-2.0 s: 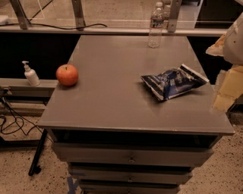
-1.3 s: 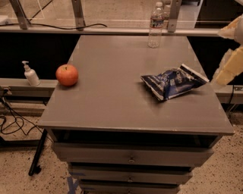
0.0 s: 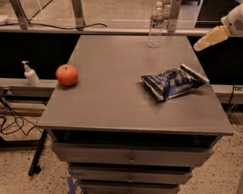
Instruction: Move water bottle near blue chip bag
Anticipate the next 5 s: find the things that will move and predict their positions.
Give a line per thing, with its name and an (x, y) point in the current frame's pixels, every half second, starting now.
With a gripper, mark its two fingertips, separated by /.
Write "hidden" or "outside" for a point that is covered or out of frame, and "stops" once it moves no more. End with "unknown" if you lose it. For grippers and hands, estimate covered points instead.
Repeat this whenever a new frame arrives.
clear plastic water bottle: (156, 26) (156, 26) (156, 26) (156, 26) (156, 26) (156, 26) (156, 26) (157, 25) (159, 25) (165, 27) (170, 26)
robot gripper with yellow fingers: (196, 48)/(200, 43) (185, 38)/(189, 34) (174, 28)/(178, 26) (157, 20)/(161, 18) (143, 26)/(148, 23) (137, 35)/(143, 31) (142, 35)/(150, 31) (147, 32)/(154, 29) (152, 31)/(158, 29) (158, 33)/(163, 30) (162, 33)/(167, 30)

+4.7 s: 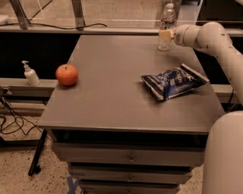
clear plastic water bottle: (167, 28) (170, 26) (167, 29) (162, 32) (154, 36) (153, 43) (151, 50) (153, 52) stops
robot gripper with yellow fingers: (159, 34)/(165, 31) (162, 34)/(167, 31) (159, 38)/(164, 33) (154, 42)/(160, 36) (147, 46)/(153, 40) (147, 53)/(152, 45) (147, 59)/(151, 50) (147, 62)/(152, 52) (149, 66)/(155, 57) (152, 70)/(158, 62) (155, 75)/(161, 67)

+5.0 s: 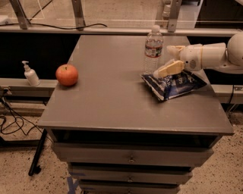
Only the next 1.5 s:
blue chip bag: (174, 83) (183, 82) (187, 82) (187, 82)
robot gripper with yellow fingers: (155, 75)/(161, 67) (181, 68)/(187, 63) (189, 65)/(196, 60) (189, 63)/(196, 58)

